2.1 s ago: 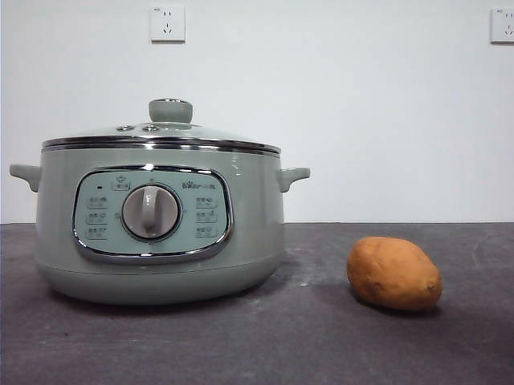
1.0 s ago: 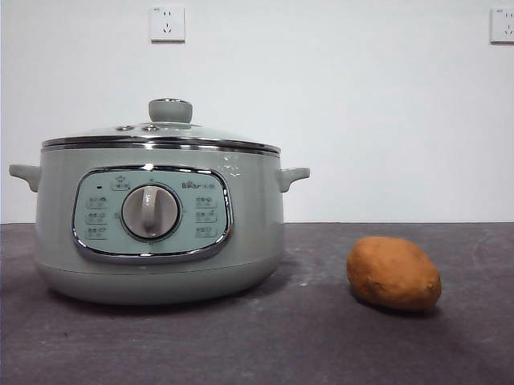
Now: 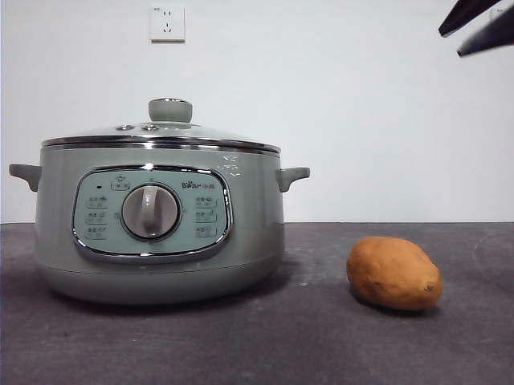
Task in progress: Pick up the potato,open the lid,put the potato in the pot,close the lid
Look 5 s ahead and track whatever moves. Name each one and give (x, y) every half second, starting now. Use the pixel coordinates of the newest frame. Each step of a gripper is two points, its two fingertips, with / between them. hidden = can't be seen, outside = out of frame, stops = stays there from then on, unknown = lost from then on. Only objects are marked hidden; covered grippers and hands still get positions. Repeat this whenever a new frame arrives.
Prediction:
orange-brown potato: (394, 274) (394, 274) (394, 274) (401, 248) (443, 126) (458, 128) (450, 123) (379, 90) (237, 83) (185, 162) hidden
glass pot lid with knob: (162, 134) (162, 134) (162, 134) (162, 134) (162, 134) (162, 134) (154, 111) (134, 56) hidden hidden hidden
left gripper: outside (28, 14)/(31, 8) (32, 12)/(34, 6) (32, 12)/(35, 6) (81, 41)/(88, 35) (147, 119)/(192, 109) (141, 95)/(186, 92) (117, 30)/(165, 23) outside outside outside
right gripper: (441, 34)/(459, 55) (379, 84)/(454, 119) (338, 252)/(422, 255) (355, 252)/(426, 239) (391, 128)/(480, 124) (406, 132)/(494, 125) (399, 126)/(486, 121) (333, 87)/(413, 94) (203, 78)/(262, 95) (153, 181)/(203, 185) (155, 186)/(212, 193)

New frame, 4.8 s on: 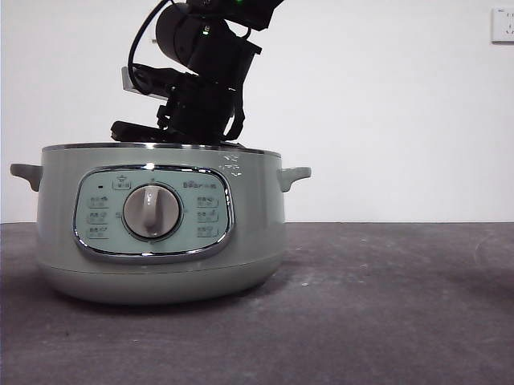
glass pot lid with knob: hidden hidden (119, 53) (142, 105) (158, 128) stops
left gripper: outside outside (106, 13)/(156, 22) (132, 79)/(178, 83) (149, 111)/(193, 113) (148, 116)/(192, 117) (145, 70)/(191, 58) outside outside (183, 68)/(189, 60) (152, 87)/(159, 78)
right gripper: (150, 211)/(203, 216) (163, 143)/(227, 153) outside outside outside outside outside outside outside (411, 60)/(418, 70) (409, 60)/(416, 70)

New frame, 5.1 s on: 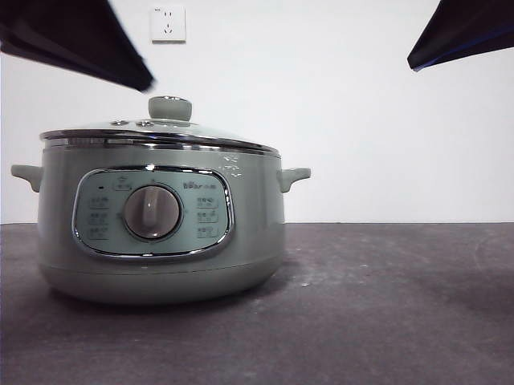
right gripper: (408, 60)/(415, 71) (408, 60)/(415, 71) (408, 60)/(415, 71) (408, 60)/(415, 71) (413, 58)/(420, 68) (456, 36)/(463, 47) outside outside outside outside outside

